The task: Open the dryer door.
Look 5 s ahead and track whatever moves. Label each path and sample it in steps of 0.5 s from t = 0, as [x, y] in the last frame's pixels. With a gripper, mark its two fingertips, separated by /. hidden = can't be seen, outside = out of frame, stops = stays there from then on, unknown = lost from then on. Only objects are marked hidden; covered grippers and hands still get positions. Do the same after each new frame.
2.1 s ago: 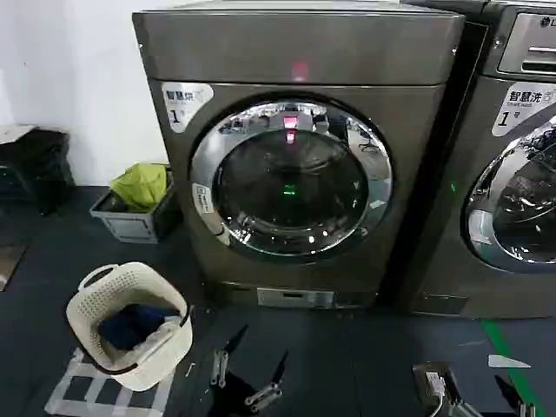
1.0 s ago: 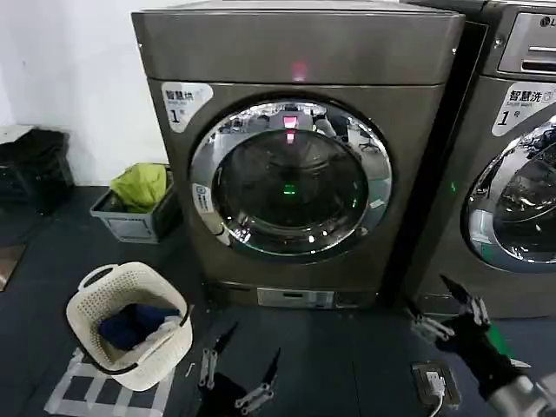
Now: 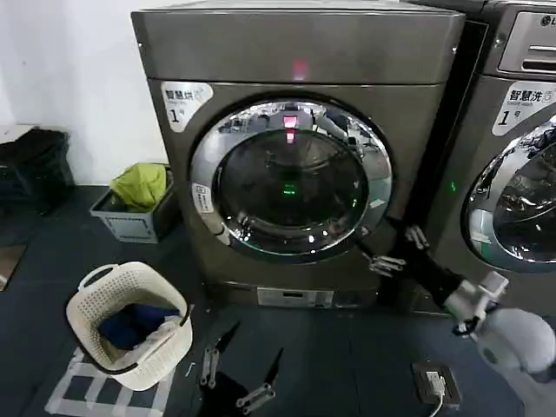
round chrome-rimmed dryer door: [291, 180] [291, 180] [291, 180] [291, 180] [291, 180] [291, 180] [291, 180] [291, 180] [290, 181] [287, 185] [284, 195]
left gripper: [240, 321]/[283, 347] [242, 322]/[283, 348] [242, 321]/[283, 348] [242, 321]/[284, 347] [242, 322]/[284, 349] [242, 322]/[284, 349] [242, 321]/[284, 348] [242, 319]/[284, 346] [242, 318]/[284, 344] [224, 324]/[267, 348] [145, 304]/[191, 324]
right gripper: [354, 240]/[385, 215] [319, 224]/[351, 202] [286, 219]/[318, 191] [261, 219]/[292, 189] [239, 218]/[267, 188] [219, 216]/[246, 186] [205, 215]/[232, 185] [196, 215]/[220, 185] [187, 217]/[212, 186] [180, 230]/[205, 197] [180, 255]/[203, 214]

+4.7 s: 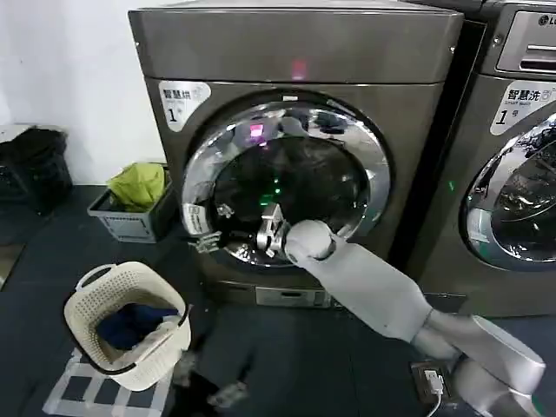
round chrome-rimmed dryer door: [286, 187] [283, 200] [287, 216] [290, 232] [294, 235] [297, 235] [325, 254] [428, 274] [465, 267] [482, 252] [486, 250]
left gripper: [211, 328]/[255, 351] [101, 288]/[148, 306] [113, 254]/[156, 274] [124, 221]/[163, 243] [181, 207]/[214, 239] [234, 204]/[261, 243] [293, 222]/[314, 264] [368, 243]/[390, 289] [398, 252]/[424, 296] [415, 258]/[446, 298] [308, 267]/[338, 298]
right gripper: [177, 237]/[202, 202] [182, 267]/[203, 222] [207, 304]/[217, 249] [232, 342]/[230, 277] [288, 301]/[281, 247] [368, 293]/[366, 243] [498, 346]/[500, 302] outside outside outside outside

